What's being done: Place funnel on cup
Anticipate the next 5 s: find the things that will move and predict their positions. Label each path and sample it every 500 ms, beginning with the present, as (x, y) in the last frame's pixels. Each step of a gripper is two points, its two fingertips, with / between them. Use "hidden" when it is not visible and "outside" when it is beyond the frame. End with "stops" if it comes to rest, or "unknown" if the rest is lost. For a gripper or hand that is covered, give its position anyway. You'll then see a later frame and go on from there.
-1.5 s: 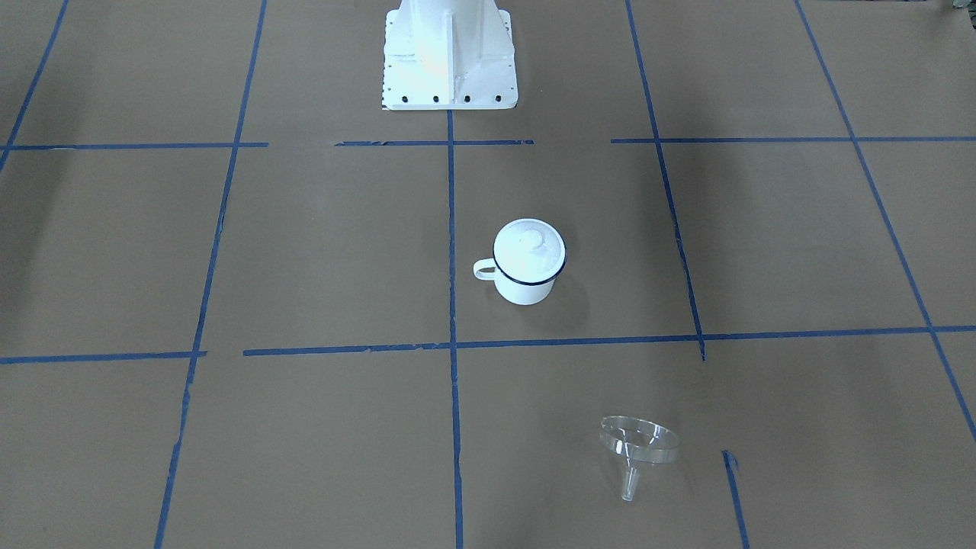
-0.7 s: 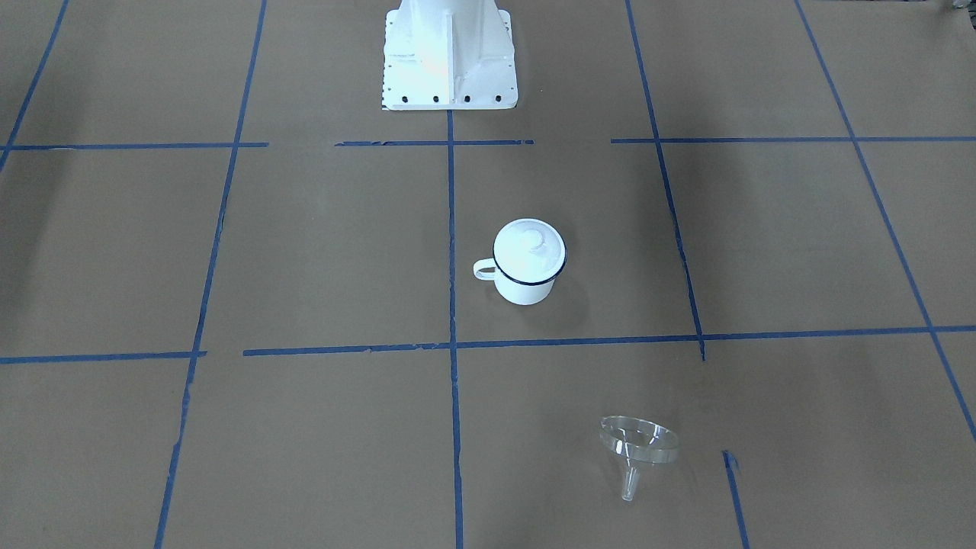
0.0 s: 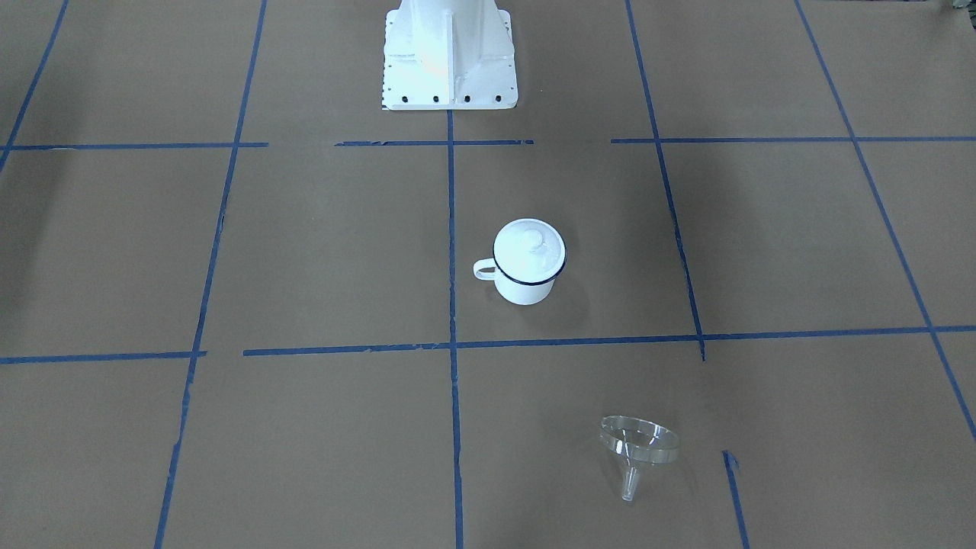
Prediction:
robot's left gripper: outside outside (799, 261)/(735, 254) (629, 240)/(568, 252) (572, 240)/(514, 255) (558, 237)/(501, 249) (559, 237)/(502, 249) (558, 236)/(502, 248) (560, 237)/(505, 249) (556, 239)/(509, 249) (552, 238)/(510, 248)

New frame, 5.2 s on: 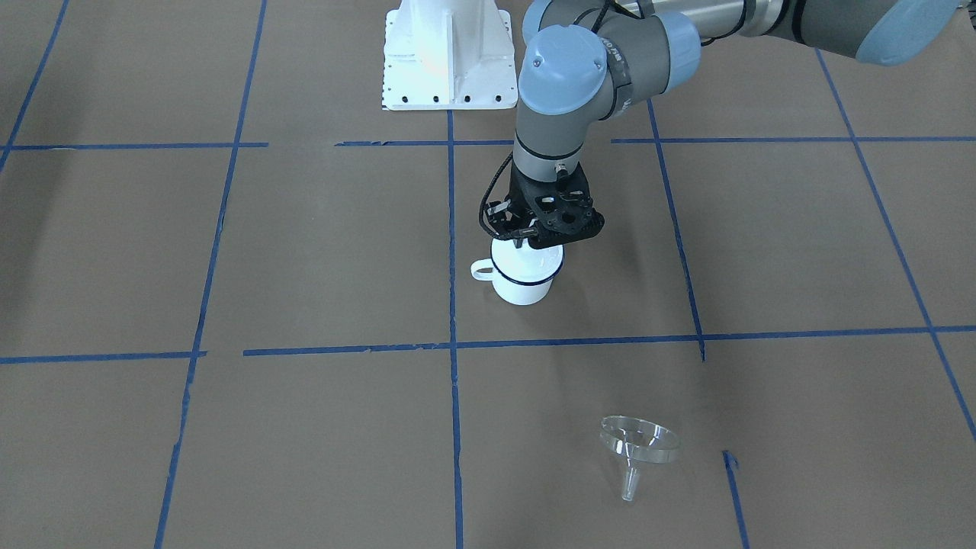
white round lid with knob: (526, 247) (555, 223) (583, 199) (585, 196) (582, 197) (575, 202) stops
robot's left gripper: (544, 239)/(515, 245) (543, 227)/(521, 231) (597, 187)/(574, 190) (608, 186)/(588, 188) (593, 185)/(574, 187) (586, 194)/(567, 196) (586, 195)/(567, 197) (600, 186)/(550, 188) (632, 210)/(581, 217) (634, 271)/(607, 287) (641, 360)/(638, 389)

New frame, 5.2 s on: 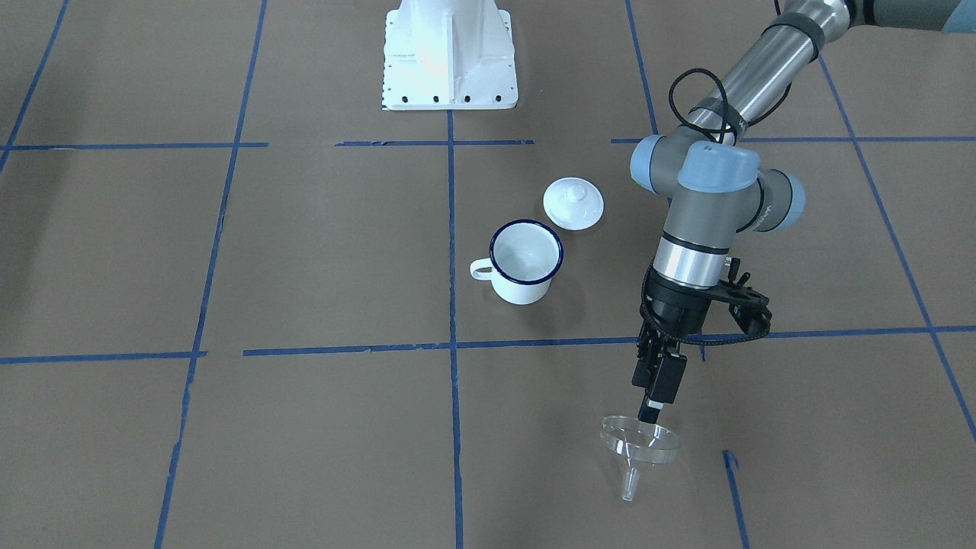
clear funnel: (637, 448) (637, 448) (633, 446) (630, 444) (621, 424) (595, 339) (569, 254) (552, 242) (540, 242) (535, 244) (529, 247)
robot's left gripper: (640, 389)/(646, 422) (650, 428)/(660, 460) (655, 446)/(666, 473) (651, 457)/(654, 466) (628, 450)/(628, 452) (581, 355)/(580, 357) (539, 261)/(538, 262) (515, 249)/(513, 250) (508, 254)/(506, 255) stops

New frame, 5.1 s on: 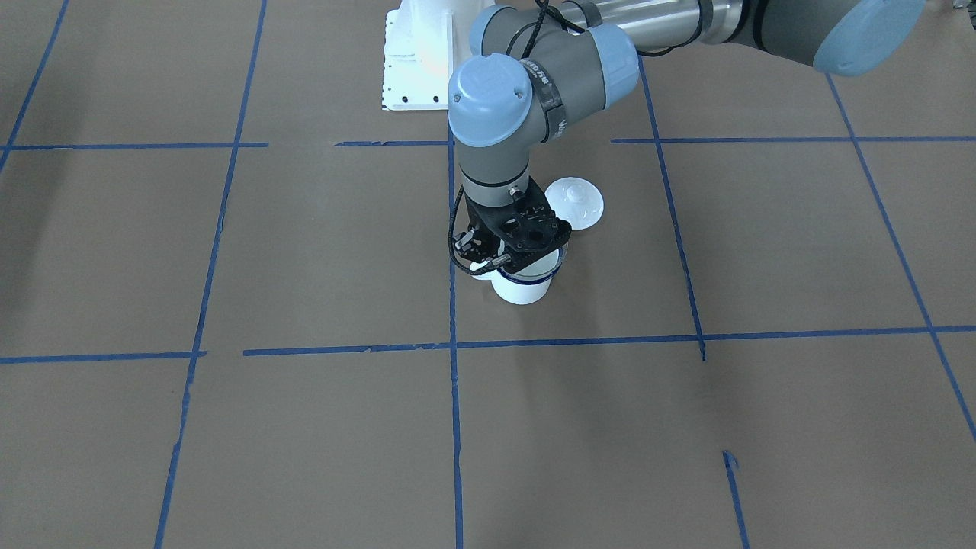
robot's left gripper: (506, 258)/(500, 261) (525, 233)/(476, 256) (625, 209)/(562, 216) (922, 239)/(842, 232) outside outside outside stops

